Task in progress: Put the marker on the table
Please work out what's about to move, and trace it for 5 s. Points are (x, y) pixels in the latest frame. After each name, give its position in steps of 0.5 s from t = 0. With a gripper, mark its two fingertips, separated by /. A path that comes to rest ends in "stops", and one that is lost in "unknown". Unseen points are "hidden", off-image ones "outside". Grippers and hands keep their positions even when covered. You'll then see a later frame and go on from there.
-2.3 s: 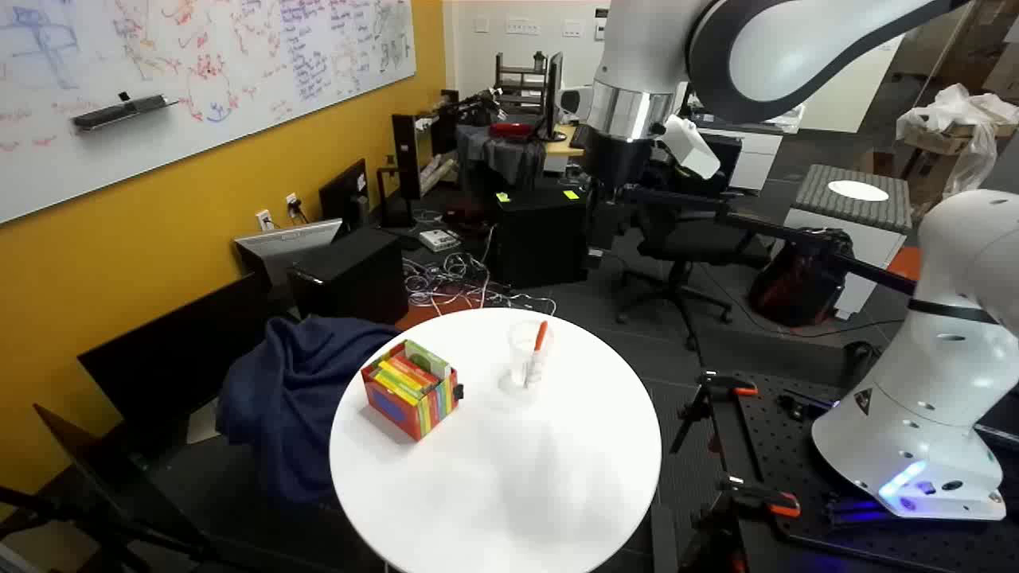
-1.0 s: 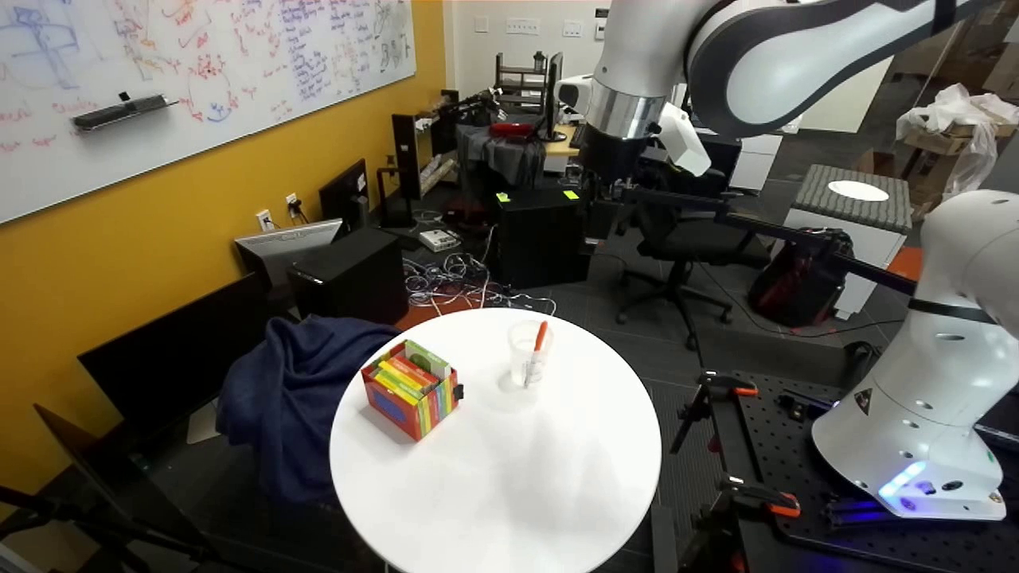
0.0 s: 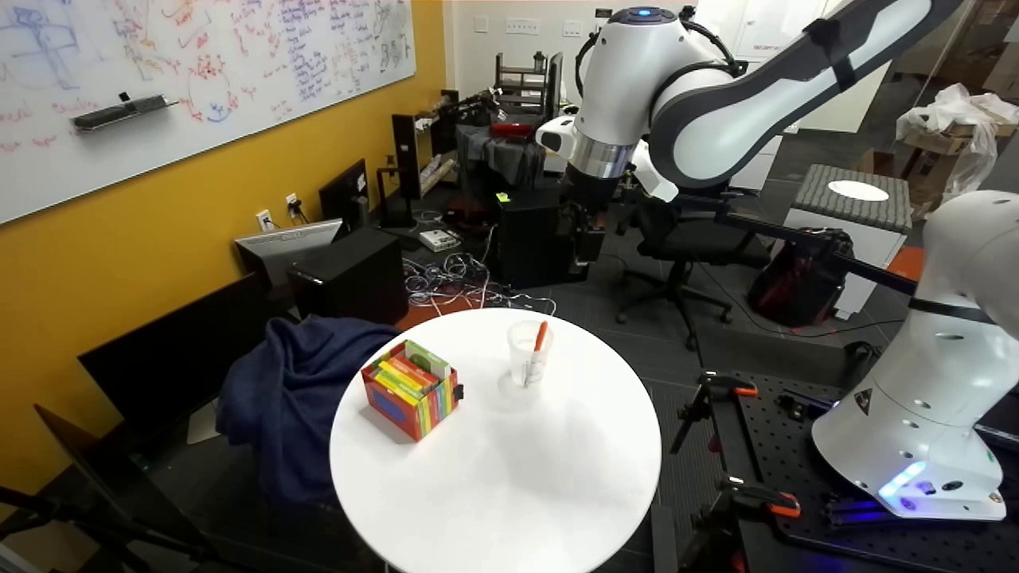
gripper: (560, 233)/(573, 269) (550, 244)/(564, 278) (540, 264)/(555, 298) (539, 281)/(555, 314) (536, 288)/(550, 321) (532, 296)/(546, 329) (529, 299)/(543, 331) (530, 299)/(544, 331) (532, 300)/(546, 331) (531, 307)/(546, 338) (530, 313)/(543, 336)

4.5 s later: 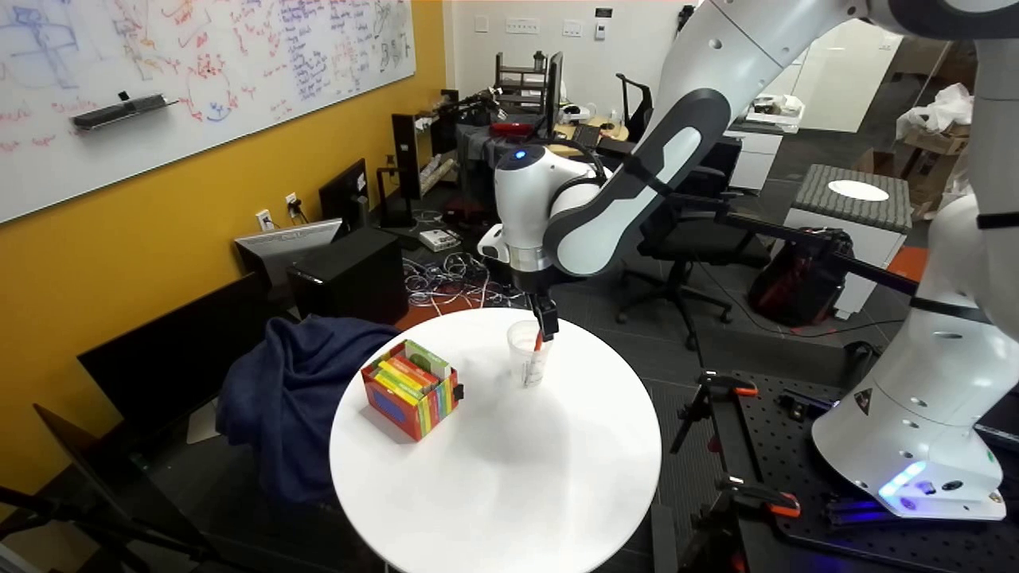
gripper: (530, 308)/(546, 338) (530, 314)/(542, 336) (527, 317)/(540, 339) (528, 324)/(541, 343) (528, 327)/(539, 344) (532, 327)/(542, 342) (534, 325)/(545, 340) stops

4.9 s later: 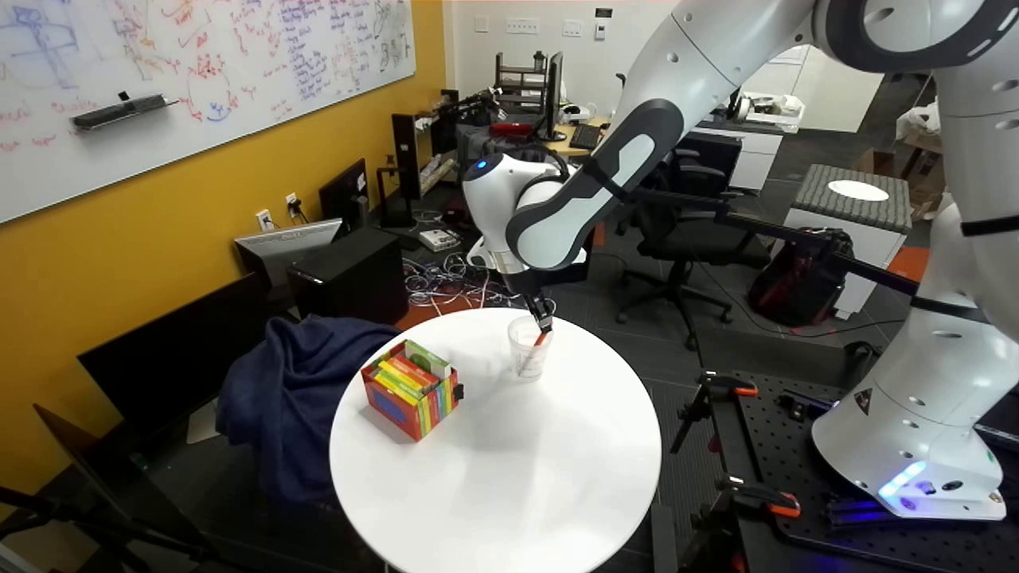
orange and gray marker: (533, 349) (537, 345) (537, 331) (535, 319) (534, 307) (530, 310) (525, 322) (515, 346) (505, 373) (493, 399) (483, 422)
gripper: (542, 325)/(545, 331) (545, 322)/(548, 327) (546, 308)/(549, 313) (546, 295)/(548, 301) (546, 282)/(548, 289) (551, 276)/(553, 284) (544, 292)/(547, 301) (534, 320)/(538, 329) (521, 344)/(525, 354) (511, 371)/(515, 382) (500, 395)/(503, 405)

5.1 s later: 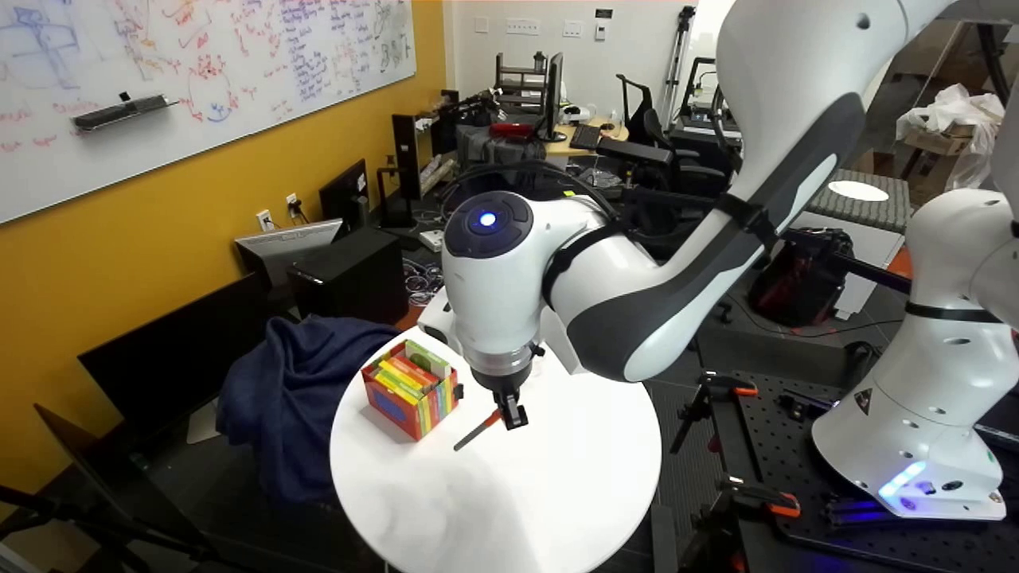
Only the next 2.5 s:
orange and gray marker: (481, 428) (475, 443) (491, 491) (503, 533) (502, 543) (502, 543)
gripper: (501, 401)/(504, 412) (498, 420)/(501, 431) (504, 420)/(507, 440) (505, 401)/(513, 452) (503, 391)/(509, 448) (499, 378)/(501, 434)

